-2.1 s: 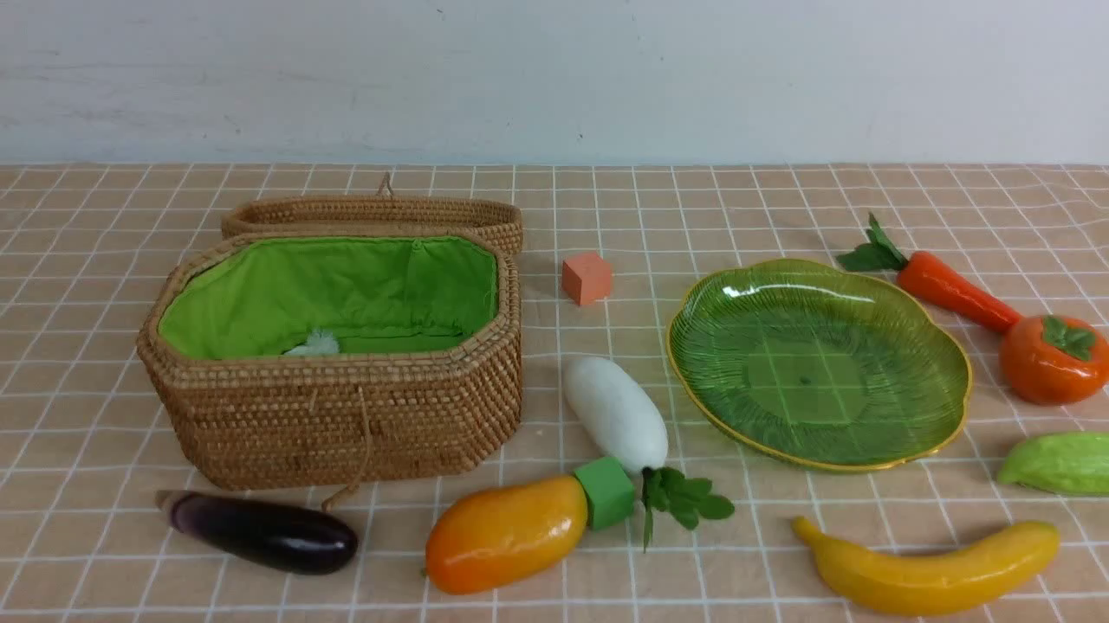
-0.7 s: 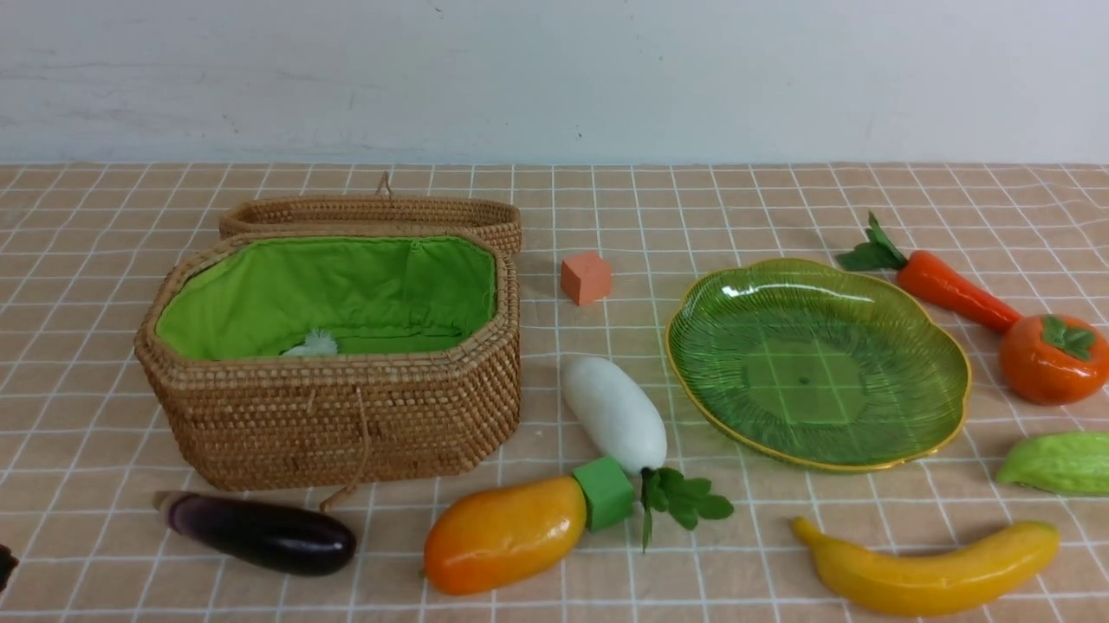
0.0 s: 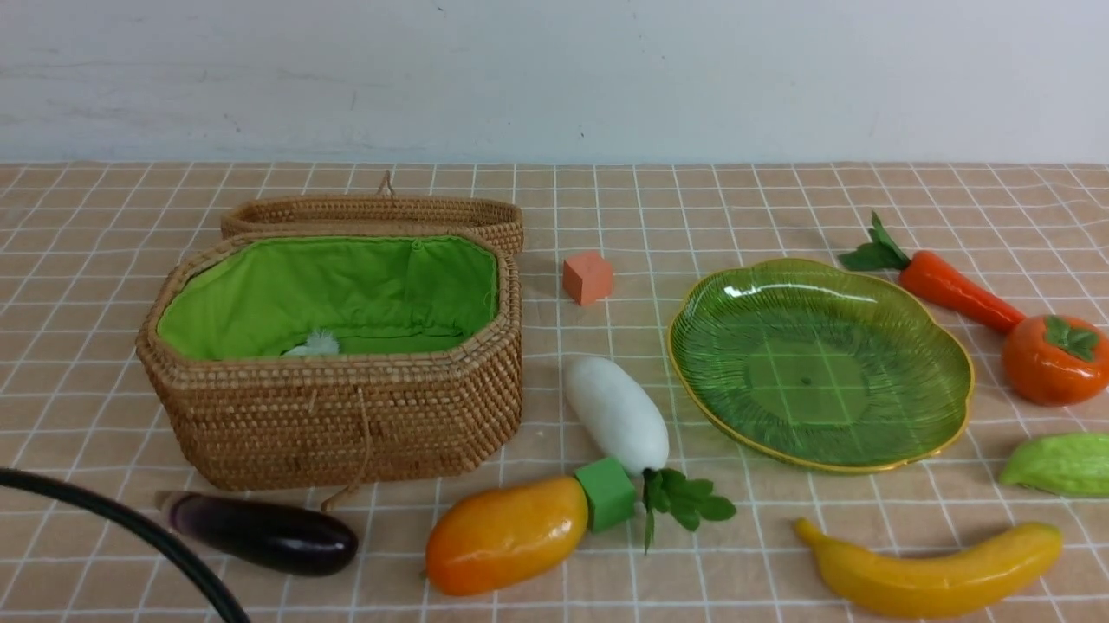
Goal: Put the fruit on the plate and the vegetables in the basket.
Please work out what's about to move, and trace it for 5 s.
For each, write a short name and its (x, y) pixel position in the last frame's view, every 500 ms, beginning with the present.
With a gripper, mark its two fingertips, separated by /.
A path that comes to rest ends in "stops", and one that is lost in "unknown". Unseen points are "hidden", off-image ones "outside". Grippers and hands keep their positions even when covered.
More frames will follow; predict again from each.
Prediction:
purple eggplant: (263, 531) (263, 531) (263, 531) (262, 514) (257, 426) (252, 338) (264, 272) (312, 282) hidden hidden (364, 350)
robot's left gripper: outside outside (237, 572)/outside (287, 507)/(271, 601) (305, 531)/(281, 615) (256, 589)/outside (327, 188)/(355, 263) (362, 222)/(397, 309) (484, 442)/(509, 466) (532, 498)/(578, 572) (515, 491)/(550, 565)

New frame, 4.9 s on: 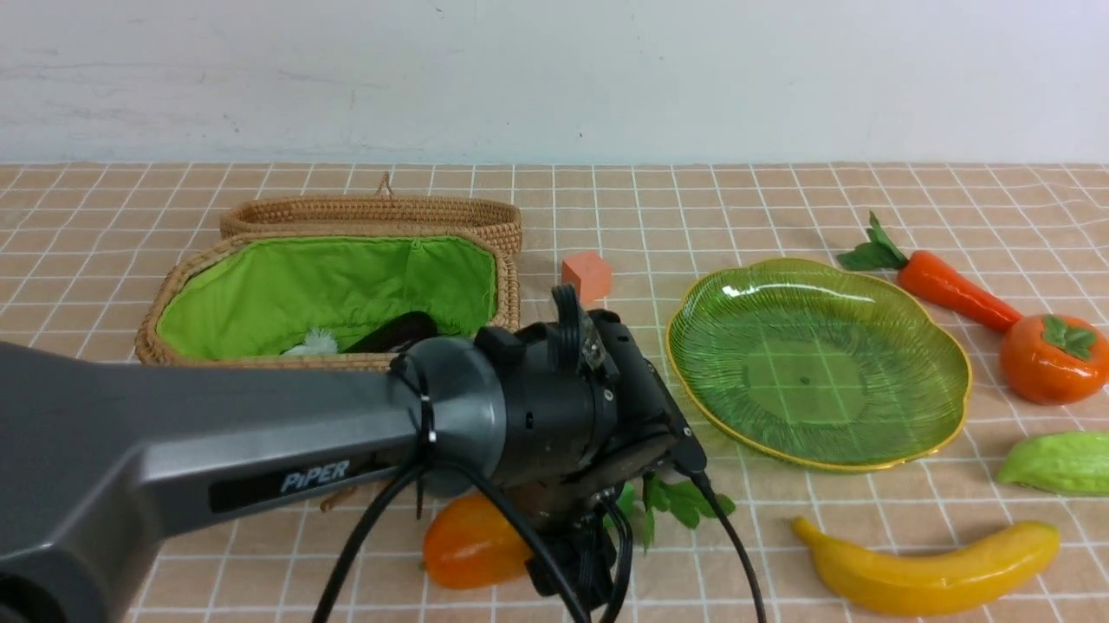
orange mango: (502, 531) (494, 547) (724, 433) (782, 417) (839, 402) (872, 392) (869, 383) stops
white radish with leaves: (631, 434) (631, 434) (631, 434) (631, 434) (631, 434) (631, 434) (631, 434) (611, 433) (597, 433) (592, 425) (499, 341)
green cube: (605, 491) (605, 491) (600, 495) (600, 495) (600, 495) (600, 495) (600, 495) (584, 494) (559, 492) (541, 489) (537, 489)
robot's left gripper: (517, 489)/(553, 565) (507, 504)/(546, 576) (722, 371)/(783, 447) (846, 323)/(902, 375) (834, 304)/(911, 360) (724, 304)/(771, 324) (606, 377)/(685, 412) (583, 394)/(655, 418) (566, 413)/(635, 436) (571, 422)/(634, 444) (626, 264)/(702, 296)

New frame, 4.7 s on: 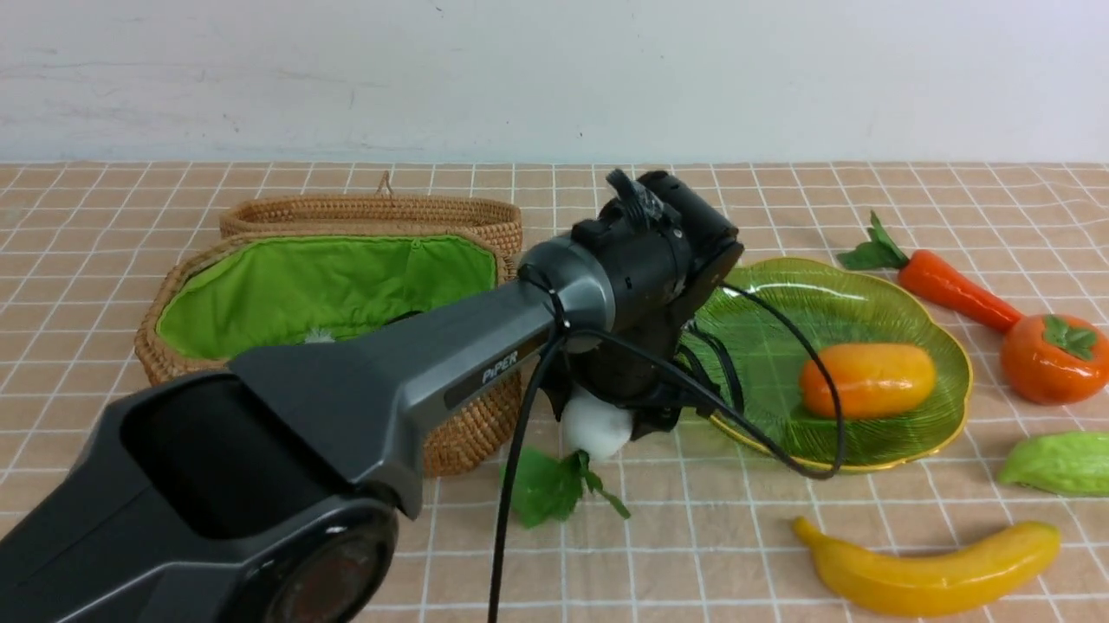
white radish with leaves: (591, 421) (438, 287) (333, 252) (308, 338) (303, 367) stops
yellow banana: (931, 575) (931, 575) (931, 575) (931, 575) (931, 575) (931, 575) (933, 576) (887, 515) (809, 413) (751, 333) (754, 347)
robot's left gripper: (571, 405)/(635, 427) (570, 152)/(640, 215) (319, 235)/(344, 300) (313, 236)/(366, 304) (330, 375)/(330, 375) outside outside outside (214, 600)/(214, 600) (204, 530)/(204, 530) (211, 563)/(211, 563)
robot's right gripper: outside outside outside outside (1036, 511)/(1058, 489) (898, 607)/(914, 537) outside/(888, 556) (741, 435)/(769, 406) (724, 271)/(759, 283) (723, 260)/(788, 281) (1059, 246)/(1073, 244)

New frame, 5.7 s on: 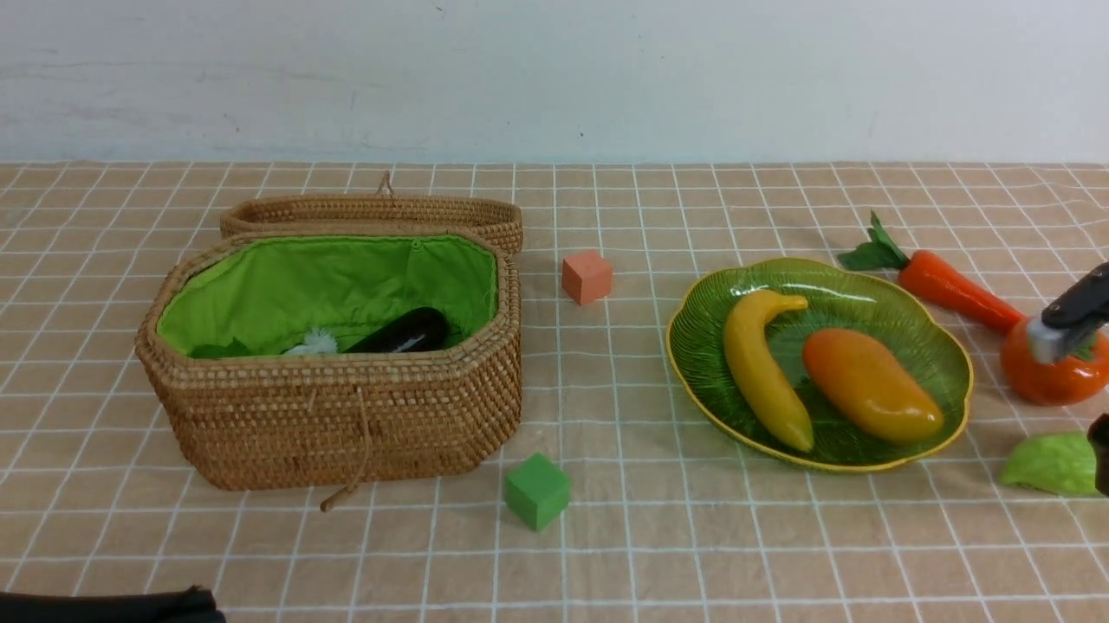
green bitter gourd: (1074, 464) (1054, 427) (1044, 413) (1008, 349) (756, 330) (503, 311) (405, 303) stops
orange persimmon: (1054, 358) (1054, 358) (1054, 358) (1054, 358) (1054, 358) (1054, 358) (1054, 358) (1054, 358) (1034, 350) (1022, 358) (934, 280)
robot's left gripper: outside (209, 621)/(209, 621) (209, 621)/(209, 621) (186, 556)/(186, 557) (73, 385)/(74, 386) (71, 400)/(72, 400) (80, 365)/(80, 365) (84, 355)/(84, 355) (91, 360)/(91, 360) stops
robot's right gripper: outside (1079, 480)/(1099, 415) (1065, 488)/(1085, 449) (920, 331)/(973, 328) (331, 241)/(373, 205) (405, 230)/(459, 162) (1050, 160)/(1056, 158) (1098, 316)/outside (1020, 323)/(1083, 364) (998, 333)/(1047, 363) (931, 229)/(984, 249)

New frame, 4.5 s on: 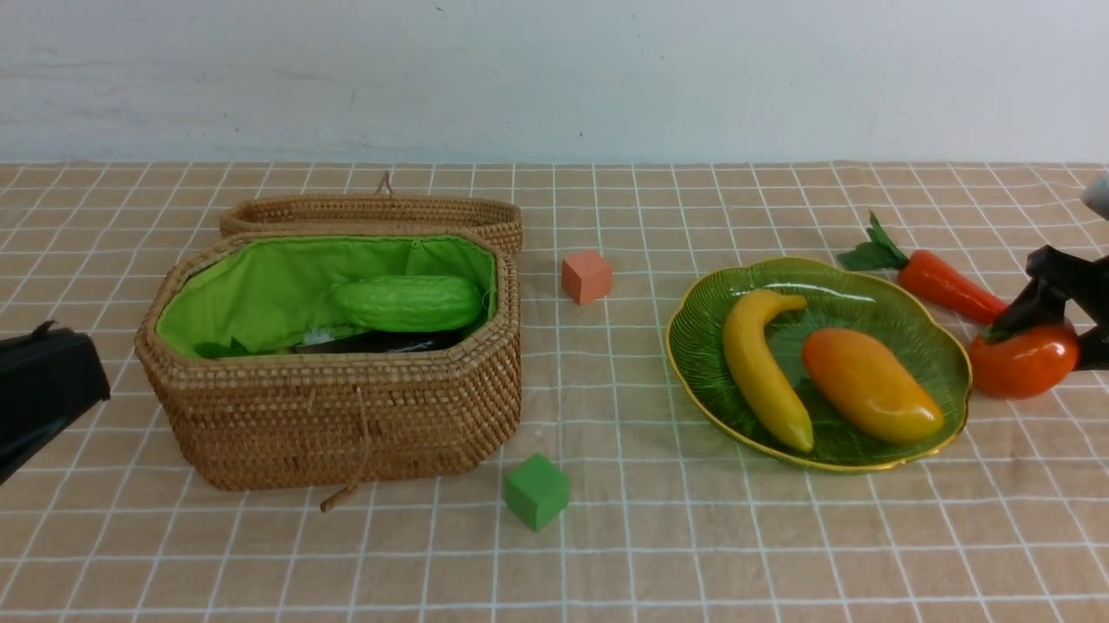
orange persimmon: (1022, 358) (934, 280) (871, 284) (880, 321) stops
carrot with leaves: (944, 286) (944, 286) (944, 286) (944, 286) (946, 283) (949, 281) (776, 125) (331, 163) (309, 304) (329, 334) (329, 334)
robot's left gripper: (92, 361)/(92, 361) (92, 361)/(92, 361) (100, 400)/(101, 400) (96, 375)/(96, 375) (97, 376)/(97, 376) (101, 399)/(101, 399) (76, 423)/(76, 423) (24, 397)/(24, 397) (26, 387)/(27, 388) outside outside
robot's right gripper: (998, 333)/(1047, 363) (931, 229)/(984, 249) (837, 252)/(905, 267) (1020, 255)/(1082, 243) (961, 301)/(1005, 284) (955, 327)/(980, 318) (857, 166)/(882, 159) (329, 229)/(351, 195) (329, 247)/(382, 167) (856, 256)/(856, 256) outside

